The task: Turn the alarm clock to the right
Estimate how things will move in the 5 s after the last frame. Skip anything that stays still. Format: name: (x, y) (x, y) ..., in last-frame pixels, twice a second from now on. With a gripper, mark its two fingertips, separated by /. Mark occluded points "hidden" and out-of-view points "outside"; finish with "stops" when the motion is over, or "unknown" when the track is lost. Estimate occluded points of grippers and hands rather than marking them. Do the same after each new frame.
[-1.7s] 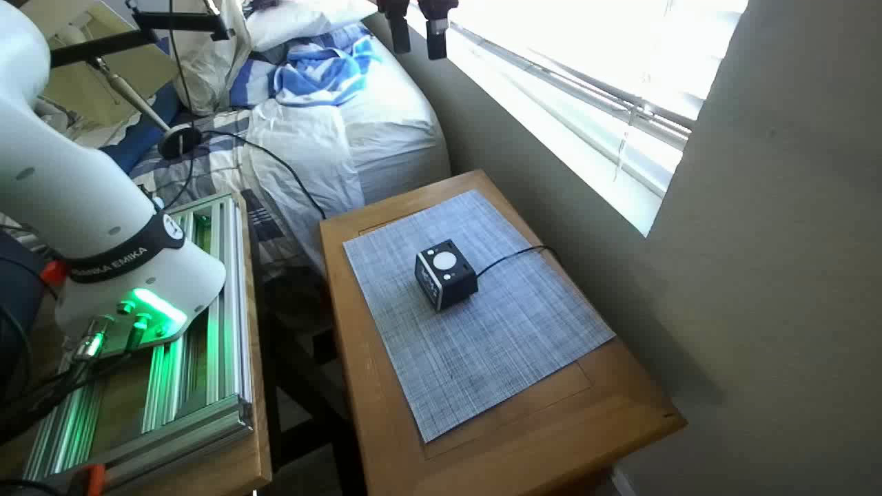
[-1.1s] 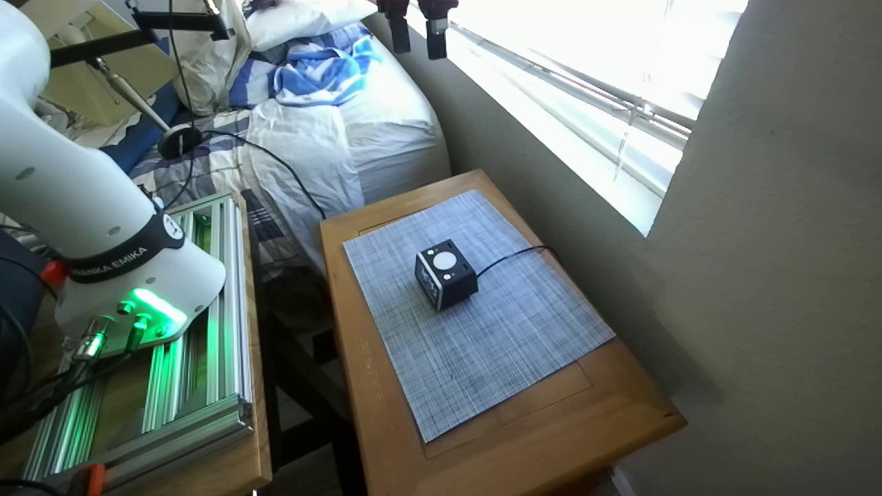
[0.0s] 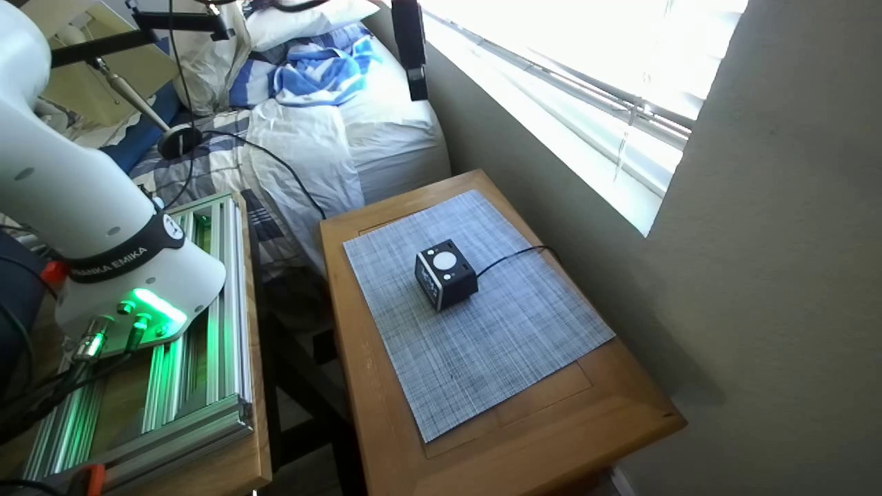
gripper: (422, 98)/(421, 82) (409, 156)/(431, 129) (406, 195)/(439, 167) (407, 196)/(440, 168) (408, 235)/(448, 207) (411, 250)/(452, 225) (417, 261)/(456, 238) (428, 270)/(467, 247) (431, 274)/(470, 252) stops

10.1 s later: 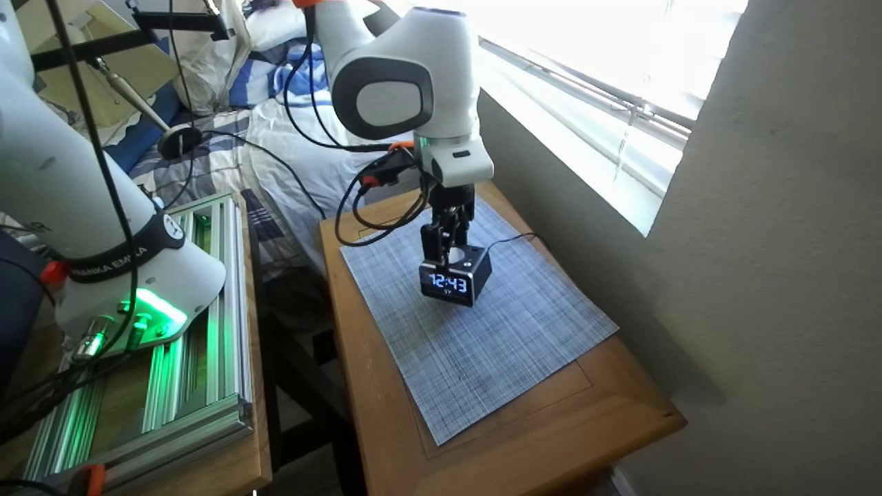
gripper: (444, 272)/(461, 249) (448, 265)/(454, 242) (449, 260)/(446, 239) (447, 253)/(436, 233) (446, 260)/(434, 240) (449, 266)/(436, 246) (455, 267)/(441, 248) (457, 268)/(439, 243) (464, 254)/(447, 228) (459, 224)/(444, 198) (445, 203)/(432, 178)

